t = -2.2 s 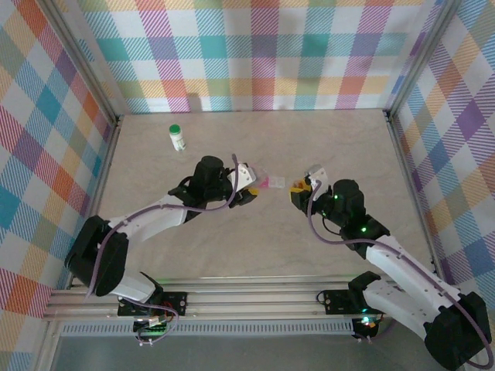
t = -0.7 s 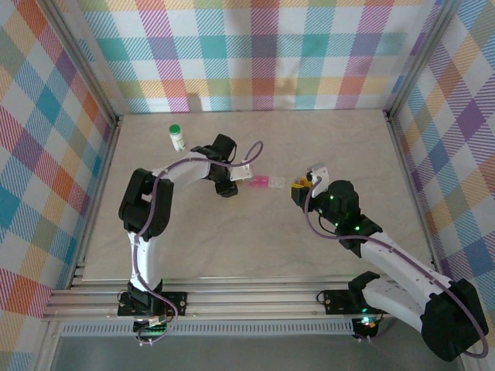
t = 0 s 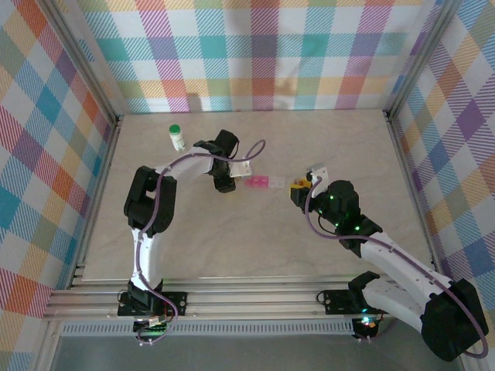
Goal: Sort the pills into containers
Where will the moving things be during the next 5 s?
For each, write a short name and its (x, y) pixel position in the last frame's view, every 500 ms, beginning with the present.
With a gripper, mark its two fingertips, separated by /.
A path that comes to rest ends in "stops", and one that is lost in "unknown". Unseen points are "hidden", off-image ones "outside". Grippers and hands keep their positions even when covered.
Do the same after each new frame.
clear pill bottle: (238, 179) hidden hidden hidden hidden hidden hidden hidden hidden (223, 164) (236, 165)
gold bottle cap: (297, 182) (297, 182) (297, 182) (297, 182) (296, 182) (296, 182) (296, 182) (295, 183) (295, 184) (294, 181) (275, 154)
robot's left gripper: (227, 176)/(229, 188) (229, 177)/(230, 189) (228, 174)/(228, 186) (227, 172)/(227, 184) (228, 172)/(228, 184) (231, 170)/(230, 182) (232, 170)/(230, 182) (228, 169)/(227, 181) (223, 170)/(225, 183) (220, 164)/(229, 175) (242, 162)/(249, 177)
robot's right gripper: (291, 185)/(297, 183) (291, 186)/(297, 183) (291, 185)/(297, 182) (291, 186)/(297, 183) (290, 186)/(296, 183) (290, 187)/(296, 184) (290, 187)/(295, 184) (289, 187)/(295, 184) (288, 188)/(294, 185) (287, 184)/(292, 180) (268, 161)/(271, 153)

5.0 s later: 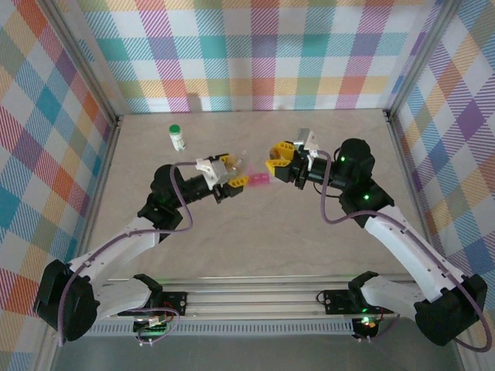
clear pill bottle: (236, 165) (243, 178) (246, 184) (246, 185) (246, 186) (247, 191) (244, 192) (241, 183) (238, 177) (240, 174) (244, 177)
gold bottle cap: (275, 154) (264, 171) (257, 178) (257, 181) (259, 181) (259, 185) (255, 184) (249, 173) (245, 167) (246, 164) (253, 168)
robot's left gripper: (241, 161)/(249, 176) (253, 177)/(257, 194) (253, 182)/(257, 199) (250, 183)/(254, 199) (251, 183)/(255, 199) (252, 188)/(256, 205) (251, 191)/(254, 207) (242, 179)/(249, 194) (235, 172)/(244, 185) (237, 170)/(246, 183) (251, 178)/(258, 193)
robot's right gripper: (268, 161)/(271, 153) (259, 189)/(258, 180) (253, 190)/(252, 180) (253, 189)/(252, 179) (256, 188)/(256, 178) (255, 196)/(253, 186) (251, 198)/(249, 188) (244, 183)/(245, 176) (240, 167)/(244, 166) (242, 161)/(251, 162) (243, 156)/(254, 158)

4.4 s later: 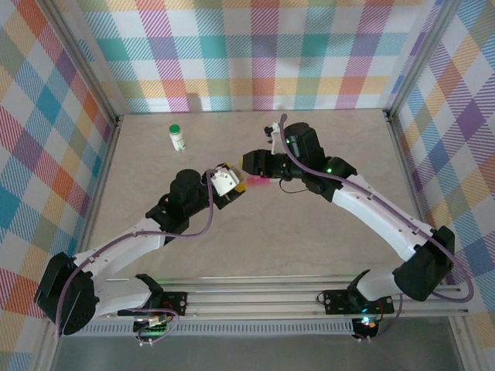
clear pill bottle: (239, 174) (244, 177) (249, 180) (251, 181) (250, 184) (248, 187) (246, 187) (243, 180) (248, 179) stops
gold bottle cap: (245, 164) (252, 168) (259, 172) (263, 174) (260, 178) (260, 182) (257, 180) (252, 170) (258, 171) (261, 172) (261, 174)
robot's left gripper: (237, 170)/(245, 183) (251, 178)/(257, 193) (252, 176)/(259, 192) (252, 175)/(258, 190) (252, 180)/(257, 196) (252, 184)/(256, 200) (250, 185)/(254, 201) (243, 177)/(249, 190) (250, 179)/(256, 193) stops
robot's right gripper: (242, 161)/(250, 162) (242, 157)/(253, 158) (248, 151)/(260, 152) (265, 146)/(276, 137) (263, 189)/(262, 168) (260, 190)/(257, 174) (256, 189)/(255, 179) (250, 169)/(255, 167) (249, 155)/(260, 156) (262, 147)/(278, 145) (261, 182)/(266, 159)

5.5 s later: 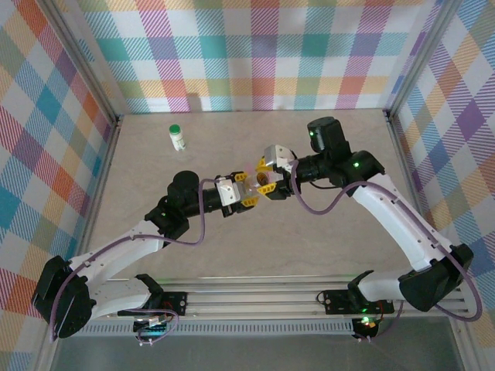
clear pill bottle: (251, 186) (249, 182) (247, 178) (248, 180) (252, 187) (252, 190) (251, 189) (254, 186) (261, 179) hidden (309, 139)
gold bottle cap: (262, 179) (260, 175) (257, 170) (259, 173) (263, 181) (265, 183) (262, 181) (265, 176) (273, 169) hidden hidden
robot's left gripper: (254, 181)/(259, 197) (251, 182)/(257, 198) (246, 178)/(253, 192) (253, 179)/(259, 194) (258, 185)/(262, 201) (258, 186)/(262, 203) (257, 185)/(261, 201) (254, 186)/(259, 200) (250, 172)/(263, 201) (234, 163)/(254, 189) (180, 150)/(211, 153)
robot's right gripper: (259, 189)/(257, 171) (255, 187)/(255, 178) (254, 179)/(258, 176) (258, 173)/(269, 165) (261, 195)/(264, 176) (259, 193)/(259, 175) (257, 187)/(257, 183) (254, 180)/(256, 177) (267, 169)/(271, 167) (293, 141)/(298, 139) (306, 129)/(310, 129)

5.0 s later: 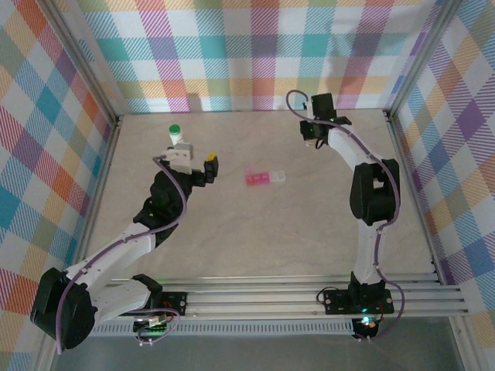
robot's left gripper: (179, 150)/(210, 153) (167, 155)/(197, 151) (163, 157)/(191, 148) (193, 153)/(214, 147) (216, 156)/(231, 152) (219, 163)/(233, 160) (220, 163)/(233, 160) (224, 164)/(238, 161) (227, 168)/(239, 166) (231, 171)/(243, 168) (234, 177)/(246, 175)
robot's right gripper: (306, 129)/(310, 128) (298, 131)/(308, 129) (299, 125)/(315, 123) (289, 159)/(303, 159) (275, 174)/(288, 175) (271, 169)/(284, 168) (271, 173)/(282, 173) stops

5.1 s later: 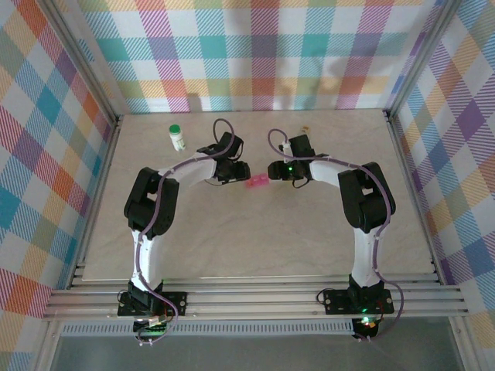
robot's left gripper: (235, 179)/(246, 176) (236, 181)/(248, 179) (236, 181)/(248, 179) (241, 187)/(250, 185) (237, 183)/(247, 182) (248, 167)/(261, 174) (250, 172)/(257, 186) (249, 174)/(256, 187) (247, 176)/(253, 190) (251, 178)/(256, 192) (250, 180)/(255, 193)

